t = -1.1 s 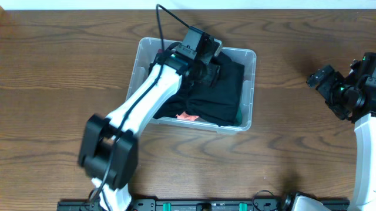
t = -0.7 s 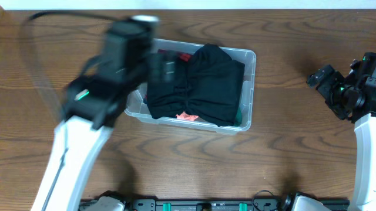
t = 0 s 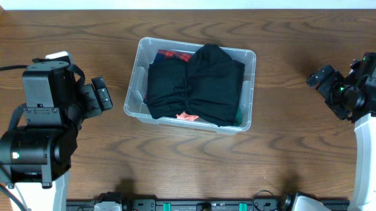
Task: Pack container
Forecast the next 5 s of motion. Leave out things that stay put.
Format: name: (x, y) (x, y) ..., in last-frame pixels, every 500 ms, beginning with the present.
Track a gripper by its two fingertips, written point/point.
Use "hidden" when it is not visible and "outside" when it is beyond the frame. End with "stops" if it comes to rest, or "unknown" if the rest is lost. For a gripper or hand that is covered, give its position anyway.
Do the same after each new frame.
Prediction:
robot's left gripper: (58, 95)/(98, 85) (57, 95)/(98, 85) (57, 95)/(98, 85) (57, 95)/(98, 85) (57, 95)/(98, 85) (57, 95)/(98, 85) (56, 101)/(96, 91) (67, 119)/(103, 109) (80, 138)/(112, 129) (90, 141)/(120, 132) (94, 143)/(123, 135)
robot's right gripper: (310, 77)/(330, 99) (310, 77)/(330, 99) (300, 93)/(335, 101) (277, 130)/(307, 134) (272, 130)/(302, 130) stops

